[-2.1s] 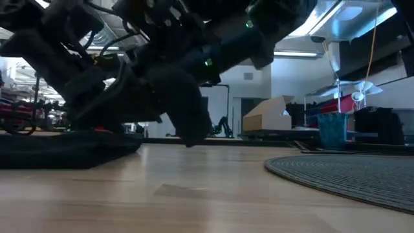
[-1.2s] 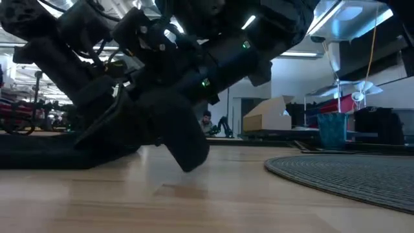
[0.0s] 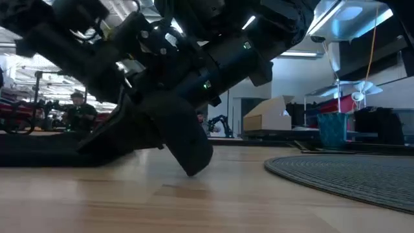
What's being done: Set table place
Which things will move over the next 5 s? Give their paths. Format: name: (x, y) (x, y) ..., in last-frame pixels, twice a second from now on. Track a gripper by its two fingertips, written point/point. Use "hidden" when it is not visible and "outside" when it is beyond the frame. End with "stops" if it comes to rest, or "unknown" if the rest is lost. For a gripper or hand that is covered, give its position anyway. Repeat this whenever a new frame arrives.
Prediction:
left gripper: (128, 118)/(132, 115) (85, 135)/(91, 133) (63, 146)/(70, 144) (70, 138)/(77, 135) (83, 122)/(89, 118) (65, 107)/(70, 104) (45, 129)/(53, 126) (21, 146)/(30, 143) (6, 151)/(17, 146) (8, 149)/(19, 144) (9, 148)/(21, 142)
right gripper: (77, 151)/(82, 153) (78, 151)/(84, 153) (80, 150)/(87, 152) (69, 125)/(78, 130) (63, 92)/(74, 100) (123, 85)/(130, 93) (203, 98)/(209, 103) (265, 110)/(274, 111) (286, 120)/(297, 121) (294, 130)/(305, 131) (300, 139)/(311, 139)

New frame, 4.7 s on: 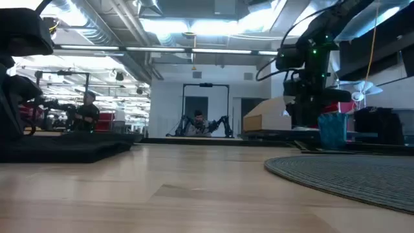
metal fork: (321, 149) (321, 149) (321, 149) (321, 149) (321, 149) (309, 137) (283, 105) (247, 104) (200, 144) (172, 149) (171, 149)
left gripper: (9, 148)/(21, 142) (9, 148)/(21, 142) (9, 148)/(21, 142) (9, 148)/(21, 142) (11, 144)/(23, 139) (28, 129)/(38, 123) (51, 115)/(60, 111) (63, 109)/(72, 105) (69, 106)/(75, 101) (94, 110)/(99, 105) (126, 126)/(132, 122)
right gripper: (296, 135)/(308, 135) (303, 142)/(313, 142) (308, 148)/(317, 148) (309, 149)/(316, 148) (309, 149)/(315, 148) (302, 139)/(307, 139) (279, 110)/(284, 110) (252, 71)/(259, 75) (248, 73)/(257, 77) (243, 111)/(249, 111) (218, 125)/(224, 128)

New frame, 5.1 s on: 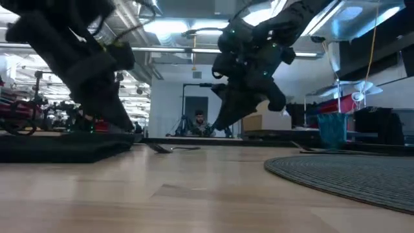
metal fork: (171, 149) (171, 149) (175, 149) (177, 148) (179, 148) (186, 148) (181, 150) (181, 150) (181, 150) (180, 147) (167, 133)
left gripper: (129, 132)/(135, 129) (156, 150)/(162, 146) (161, 146)/(166, 142) (155, 148)/(159, 145) (154, 147)/(159, 144) (155, 146)/(159, 143) (149, 146)/(154, 143) (124, 148)/(129, 145) (91, 143)/(99, 140) (72, 139)/(82, 135) (71, 121)/(79, 117)
right gripper: (213, 127)/(220, 130) (213, 127)/(220, 130) (193, 107)/(200, 111) (192, 127)/(199, 131) (186, 139)/(195, 141) (190, 146)/(195, 147) (185, 130)/(191, 131) (195, 140)/(202, 138) (186, 142)/(195, 144) (182, 147)/(187, 148) (166, 133)/(171, 135)

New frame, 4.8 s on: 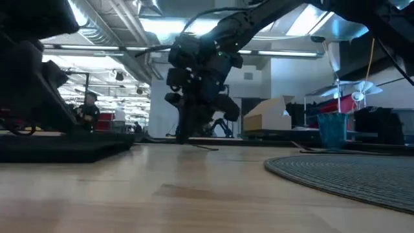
metal fork: (179, 143) (151, 119) (122, 95) (95, 106) (127, 137) (155, 148) stops
left gripper: (72, 135)/(82, 131) (69, 102)/(76, 96) (65, 69)/(71, 62) (46, 50)/(52, 42) outside (36, 91)/(43, 85) (35, 91)/(42, 85) (34, 95)/(41, 89) (42, 117)/(50, 112) (71, 123)/(79, 119) (106, 99)/(112, 95)
right gripper: (178, 142)/(182, 144) (149, 120)/(154, 123) (121, 98)/(125, 103) (105, 88)/(110, 93) (96, 84)/(101, 90) (120, 103)/(126, 108) (155, 88)/(163, 92) (204, 55)/(213, 58) (278, 75)/(284, 76) (237, 48)/(244, 49) outside

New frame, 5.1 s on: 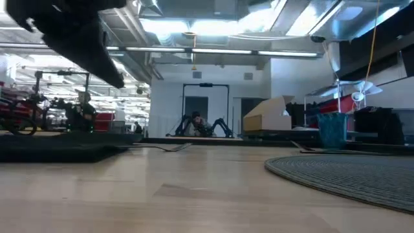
metal fork: (155, 148) (155, 148) (155, 148) (155, 148) (155, 148) (155, 148) (154, 148) (153, 146) (147, 131) (132, 105) (98, 118)
left gripper: (119, 89)/(124, 84) (127, 103)/(133, 99) (141, 111)/(145, 108) (148, 124)/(152, 121) (146, 135)/(151, 133) (145, 142)/(150, 140) (146, 146)/(151, 144) (147, 149)/(152, 147) (146, 134)/(151, 132) (133, 108)/(138, 107) (106, 122)/(112, 120)
right gripper: outside (248, 8)/(254, 12) (261, 35)/(266, 39) (265, 45)/(270, 50) (266, 47)/(271, 52) (267, 49)/(273, 54) (267, 49)/(273, 55) (267, 50)/(273, 56) (271, 57)/(277, 63) (273, 61)/(282, 68) (280, 72)/(290, 79)

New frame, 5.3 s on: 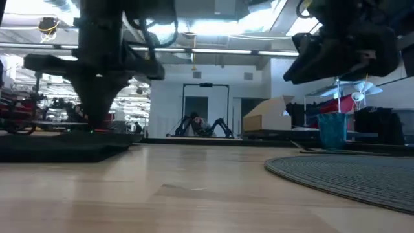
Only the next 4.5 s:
metal fork: (82, 124) (77, 127) (72, 130) (69, 133) (70, 135) (66, 146) (63, 145) (64, 145) (67, 146) (70, 147)
left gripper: (92, 129)/(98, 127) (88, 130)/(95, 129) (84, 132)/(91, 131) (81, 133)/(89, 132) (82, 135)/(90, 134) (81, 144)/(89, 143) (78, 144)/(85, 143) (78, 145)/(85, 143) (79, 145)/(87, 144) (81, 146)/(89, 145)
right gripper: (284, 78)/(294, 84) (287, 80)/(298, 87) (289, 83)/(302, 89) (291, 85)/(305, 91) (291, 86)/(305, 91) (291, 86)/(305, 91) (292, 87)/(305, 92) (292, 89)/(306, 94) (292, 93)/(306, 99) (293, 97)/(307, 103)

